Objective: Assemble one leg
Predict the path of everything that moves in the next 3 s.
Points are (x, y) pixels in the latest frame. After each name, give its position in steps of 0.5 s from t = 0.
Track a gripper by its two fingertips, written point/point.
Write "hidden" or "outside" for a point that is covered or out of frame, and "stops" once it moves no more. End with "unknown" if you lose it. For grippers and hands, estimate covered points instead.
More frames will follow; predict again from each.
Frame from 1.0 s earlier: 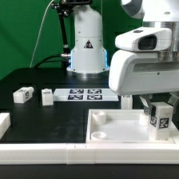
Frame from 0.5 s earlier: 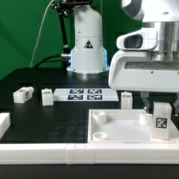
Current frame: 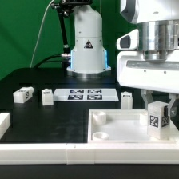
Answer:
white table leg with tags: (159, 121) (159, 121) (159, 121) (159, 121) (159, 120) (158, 120) (154, 120)
white square tabletop: (131, 128) (130, 127) (130, 127) (130, 127) (130, 127) (129, 127) (126, 126)
gripper: (154, 112)/(167, 115) (150, 111)/(177, 117) (144, 114)/outside (145, 116)/(177, 114) (146, 117)/(174, 114) (152, 116)/(168, 116) (141, 114)/(156, 117)

